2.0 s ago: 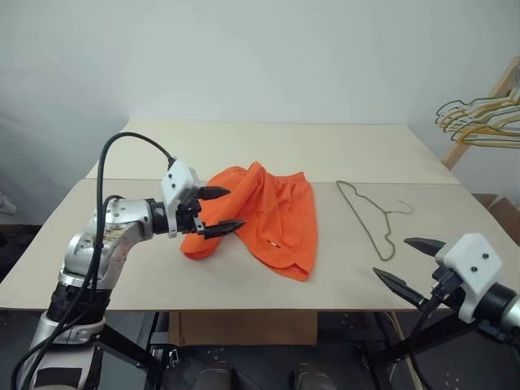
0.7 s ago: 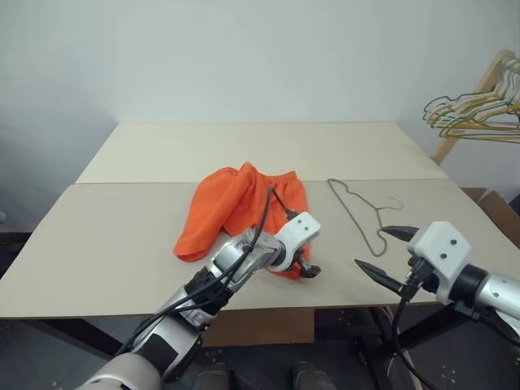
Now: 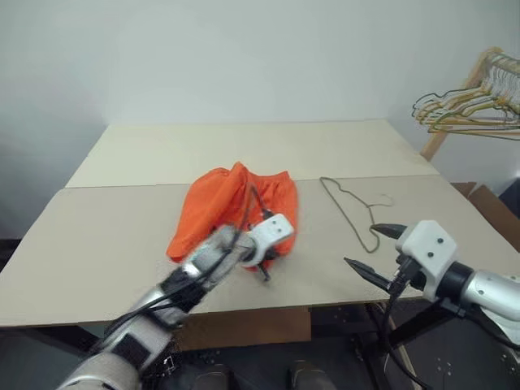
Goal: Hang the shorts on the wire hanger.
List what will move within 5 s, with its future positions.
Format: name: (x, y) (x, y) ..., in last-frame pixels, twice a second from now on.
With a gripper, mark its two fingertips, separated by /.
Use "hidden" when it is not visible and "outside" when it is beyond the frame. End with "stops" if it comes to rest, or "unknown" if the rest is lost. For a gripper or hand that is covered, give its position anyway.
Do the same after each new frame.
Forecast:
orange shorts: (237, 214) (231, 210) (232, 216) (237, 225) (256, 228) (261, 174) (277, 174) (272, 203) (250, 239) (254, 253) (258, 261)
wire hanger: (358, 211) (364, 212) (379, 218) (388, 220) (379, 216) (370, 214) (367, 210) (356, 208) (358, 210) stops
left gripper: (275, 252)/(276, 255) (226, 239)/(227, 243) (213, 251)/(213, 255) (204, 256)/(204, 260) (203, 225)/(202, 228) (209, 133)/(209, 137) (224, 158)/(224, 162) (217, 223)/(217, 227) (186, 310)/(184, 314) (187, 271)/(176, 305) (214, 207)/(210, 252)
right gripper: (370, 227)/(344, 258) (314, 214)/(305, 245) (304, 220)/(301, 234) (310, 233)/(311, 236) (339, 233)/(341, 238) (339, 134)/(339, 138) (353, 171)/(353, 177) (345, 224)/(346, 228) (321, 261)/(323, 265) (353, 255)/(348, 281) (385, 230)/(367, 258)

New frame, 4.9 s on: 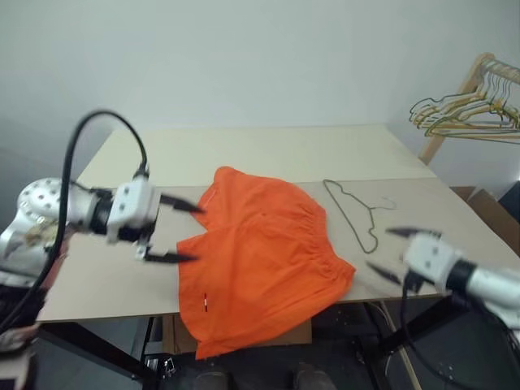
orange shorts: (258, 261) (259, 263) (260, 263) (258, 263) (254, 264) (254, 264) (253, 264) (256, 263) (263, 260) (264, 260) (268, 257)
wire hanger: (360, 213) (364, 212) (367, 210) (350, 156) (311, 167) (307, 162) (305, 161) (300, 183) (302, 187) (303, 188) (352, 202)
left gripper: (206, 212)/(200, 258) (248, 185)/(253, 225) (253, 180)/(260, 217) (260, 141)/(272, 174) (265, 162)/(275, 188) (266, 193)/(269, 210) (263, 197)/(263, 201) (252, 204)/(252, 207) (251, 206)/(251, 209) (251, 205)/(251, 208) (247, 160)/(251, 186)
right gripper: (385, 230)/(366, 262) (382, 228)/(372, 243) (377, 234)/(374, 239) (396, 166)/(394, 170) (370, 153)/(369, 157) (369, 146)/(367, 151) (368, 147)/(365, 155) (356, 152)/(343, 188) (342, 189)/(335, 220) (339, 212)/(337, 221) (369, 252)/(367, 255)

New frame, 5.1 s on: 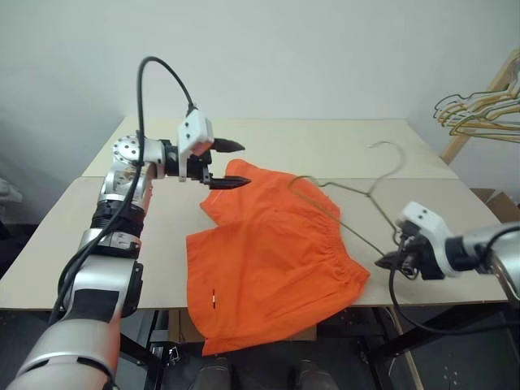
orange shorts: (269, 256) (262, 259) (262, 259) (254, 262) (257, 260) (253, 260) (251, 258) (254, 244) (245, 245) (235, 253) (228, 258)
wire hanger: (365, 206) (410, 256) (388, 258) (372, 253) (361, 245) (349, 245) (343, 233) (339, 190) (306, 174) (281, 188) (280, 186)
left gripper: (245, 149)/(251, 180) (262, 193)/(259, 234) (255, 199)/(252, 241) (253, 205)/(249, 246) (249, 202)/(246, 243) (245, 204)/(242, 245) (244, 203)/(241, 245) (245, 197)/(242, 238) (238, 161)/(234, 202) (241, 164)/(232, 201) (234, 186)/(230, 217)
right gripper: (376, 261)/(375, 264) (404, 318)/(403, 322) (382, 314)/(381, 319) (370, 309)/(370, 314) (354, 293)/(354, 297) (346, 292)/(346, 296) (337, 273)/(337, 278) (338, 237)/(338, 241) (329, 219)/(328, 222) (322, 225)/(320, 229) (327, 222)/(325, 228)

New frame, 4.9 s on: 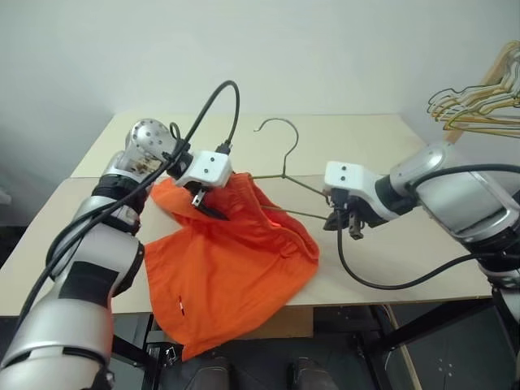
orange shorts: (228, 258) (228, 257) (227, 257) (225, 254) (225, 253) (239, 252) (257, 257) (268, 261) (271, 266) (274, 271) (271, 273)
wire hanger: (279, 186) (280, 187) (279, 186) (276, 168) (275, 163) (271, 170) (267, 193) (265, 207) (267, 219) (270, 232) (271, 227)
left gripper: (233, 185)/(229, 219) (235, 188)/(234, 206) (236, 191)/(236, 196) (237, 190)/(238, 195) (237, 188)/(238, 192) (231, 192)/(232, 196) (228, 207)/(228, 211) (228, 217)/(228, 221) (229, 226)/(229, 231) (231, 236)/(231, 240) (231, 232)/(231, 236)
right gripper: (324, 224)/(323, 228) (338, 211)/(332, 225) (365, 192)/(347, 217) (382, 242)/(355, 264) (310, 248)/(289, 263) (325, 244)/(319, 251) (345, 242)/(345, 246) (351, 240)/(351, 244) (346, 236)/(344, 242) (341, 232)/(338, 239) (312, 217)/(303, 239)

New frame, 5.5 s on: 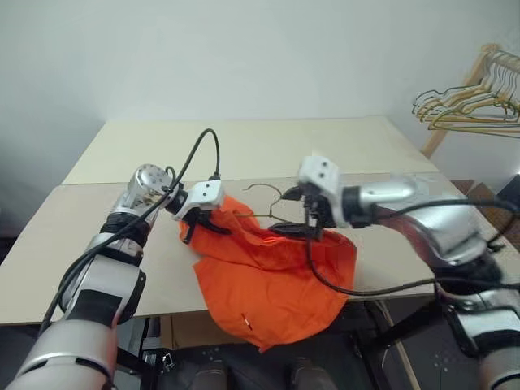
orange shorts: (271, 273) (269, 271) (270, 269) (273, 268) (274, 267) (274, 267) (274, 267) (278, 265) (284, 260) (286, 259) (288, 256)
wire hanger: (271, 223) (269, 219) (274, 222) (281, 220) (286, 220) (288, 224) (291, 228) (297, 228) (307, 221) (299, 213) (301, 198)
left gripper: (231, 229)/(231, 233) (228, 228)/(228, 233) (226, 206)/(220, 228) (217, 210)/(215, 225) (210, 214)/(211, 220) (207, 207)/(211, 218) (206, 204)/(209, 211) (206, 203)/(208, 207) (208, 206)/(209, 209) (211, 199)/(215, 211) (221, 174)/(215, 205)
right gripper: (280, 197)/(267, 228) (268, 214)/(264, 223) (272, 221)/(270, 225) (278, 219)/(277, 223) (283, 219)/(281, 223) (286, 223)/(284, 227) (291, 227)/(290, 231) (299, 228)/(297, 232) (308, 222)/(306, 226) (297, 214)/(296, 218) (299, 201)/(298, 205)

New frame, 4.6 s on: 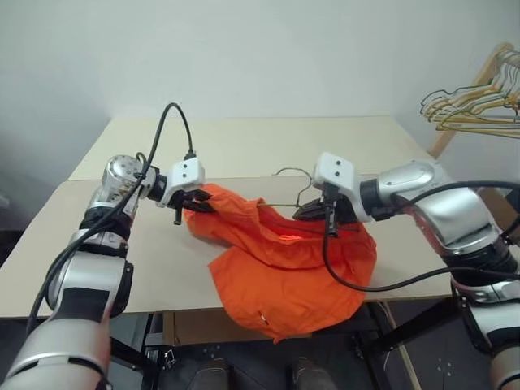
orange shorts: (287, 259) (288, 255) (291, 249) (292, 248) (290, 245) (289, 247) (288, 248) (291, 254) (325, 256) (404, 236) (471, 230)
wire hanger: (297, 211) (302, 195) (301, 184) (301, 185) (288, 181) (290, 183) (292, 184) (307, 194) (376, 200) (497, 184) hidden
left gripper: (212, 197)/(216, 211) (223, 168)/(215, 204) (261, 178)/(254, 214) (258, 197)/(258, 201) (249, 198)/(249, 202) (251, 201)/(251, 204) (253, 202)/(253, 205) (256, 182)/(257, 197) (268, 130)/(274, 161) (287, 86)/(302, 108) (286, 87)/(305, 104)
right gripper: (294, 213)/(292, 217) (301, 198)/(299, 202) (300, 188)/(298, 193) (300, 188)/(298, 193) (352, 132)/(333, 171) (357, 176)/(343, 213) (339, 208)/(335, 219) (343, 232)/(341, 236) (388, 251)/(387, 254) (472, 236)/(471, 240) outside

